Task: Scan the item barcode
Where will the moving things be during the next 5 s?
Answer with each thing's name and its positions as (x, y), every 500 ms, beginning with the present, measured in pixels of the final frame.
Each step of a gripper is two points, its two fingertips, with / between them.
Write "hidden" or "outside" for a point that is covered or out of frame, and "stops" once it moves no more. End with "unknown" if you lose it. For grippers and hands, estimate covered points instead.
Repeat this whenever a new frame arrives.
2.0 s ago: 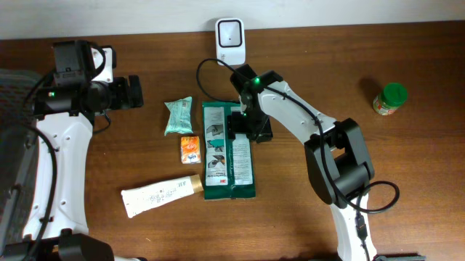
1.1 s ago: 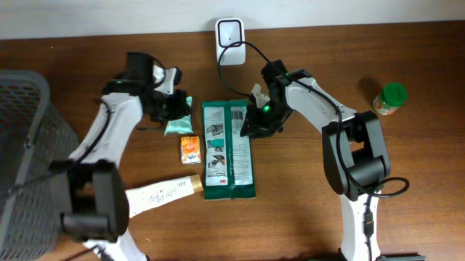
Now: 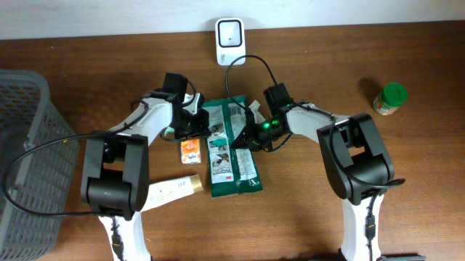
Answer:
large green 3M package: (232, 146) (232, 147) (232, 149) (244, 133) (246, 104) (246, 84) (280, 30) (260, 41) (291, 20) (288, 64) (380, 128)
robot's left gripper: (211, 134)/(211, 134) (134, 83)/(171, 83) (132, 83)/(170, 83) (116, 85)/(154, 82) (105, 87)/(143, 83) stops
robot's right gripper: (233, 148)/(233, 148) (234, 149)/(234, 149) (234, 150)/(234, 150) (252, 131)/(252, 131) (250, 107)/(250, 107) (252, 87)/(252, 87) (276, 24)/(276, 24) (263, 39)/(264, 39) (282, 9)/(282, 9) (271, 48)/(271, 48) (410, 127)/(410, 127)

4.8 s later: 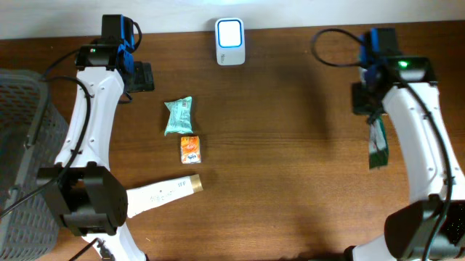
large green 3M package: (376, 125) (384, 134) (392, 142) (398, 150) stops
small orange packet: (190, 149) (190, 149) (190, 149) (191, 150) (200, 143) (243, 106) (275, 79) hidden hidden hidden (355, 134)
robot's right gripper: (373, 105)/(373, 105) (392, 118)/(418, 131) (271, 84)/(301, 87) (191, 138)/(204, 139) (199, 148)/(199, 148) (237, 103)/(237, 104) (284, 74)/(284, 74) (257, 48)/(257, 48) (232, 25)/(232, 25) (236, 31)/(236, 31) (323, 115)/(323, 115)

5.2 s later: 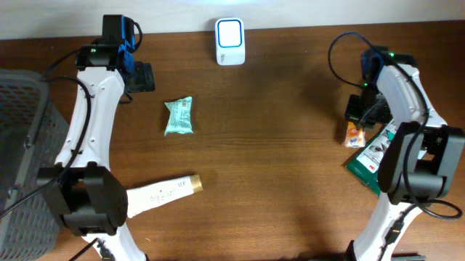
small orange packet: (355, 134) (368, 130) stops
light teal pouch: (179, 116) (179, 116) (179, 116) (180, 118) (180, 119) (196, 122) (216, 126) (232, 128) (233, 127) (238, 117) (262, 78)
robot's right gripper: (359, 129)/(360, 129) (266, 88)/(295, 97) (179, 123)/(193, 132) (202, 132)/(203, 132) (177, 122)/(191, 130) (193, 132)/(193, 132) (225, 121)/(234, 121) (231, 136)/(242, 136) (236, 122)/(253, 125) (243, 121)/(243, 121) (278, 69)/(278, 68)

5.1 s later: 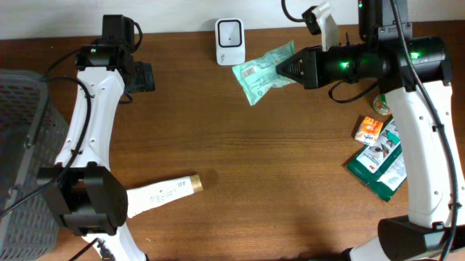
light teal pouch: (266, 73) hidden hidden (378, 133) (391, 143) (403, 152) stops
white tube with gold cap: (162, 195) (162, 195) (162, 195) (162, 195) (162, 195) (163, 195) (166, 194) (171, 192) (194, 181) (201, 170) (226, 128)
robot's right gripper: (280, 68)/(280, 68) outside (235, 9)/(235, 9) (323, 91)/(323, 91) (385, 135)/(402, 144) (183, 156)/(196, 156) (168, 181)/(180, 183) (188, 178)/(200, 178) (191, 174)/(204, 162) (207, 172)/(208, 170) (226, 131)/(238, 115)

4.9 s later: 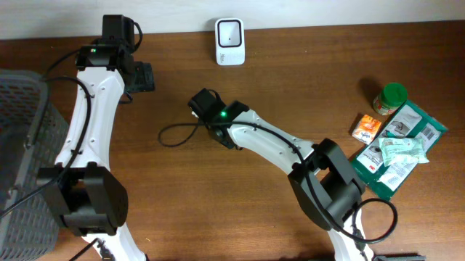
white tube with gold cap: (225, 129) (232, 123) (231, 121) (240, 113) (249, 106) (256, 94) (260, 65) (268, 62) (266, 62) (294, 68) (251, 77)
robot's right gripper: (230, 132)/(240, 116) (249, 155)/(259, 154) (233, 107)/(260, 112) (229, 126)/(230, 126) (241, 138)/(241, 138) (264, 113)/(264, 112) (253, 29)/(253, 29) (270, 54)/(288, 55) (261, 64)/(271, 67) (288, 72)/(289, 72) (252, 85)/(252, 85)

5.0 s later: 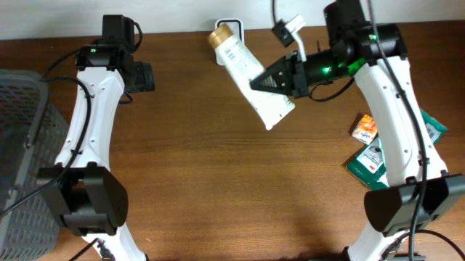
small orange packet: (366, 128) (366, 128) (366, 128) (366, 128) (364, 124) (362, 117) stops
white tube with gold cap: (251, 77) (247, 23) (280, 41) (314, 58) (347, 84) (379, 116) (386, 123) stops
robot's left gripper: (105, 87)/(143, 83) (105, 87)/(143, 83) (105, 87)/(143, 83) (105, 87)/(143, 83) (105, 87)/(143, 83) (105, 87)/(143, 83) (105, 87)/(143, 83) (105, 87)/(143, 83) (105, 87)/(143, 83) (71, 122)/(117, 112) (108, 163)/(150, 161)
robot's right gripper: (252, 85)/(252, 85) (241, 18)/(241, 18) (246, 34)/(246, 33) (258, 33)/(258, 32) (440, 114)/(441, 114) (392, 117)/(417, 135) (377, 156)/(427, 166) (333, 149)/(373, 146) (328, 157)/(365, 154) stops

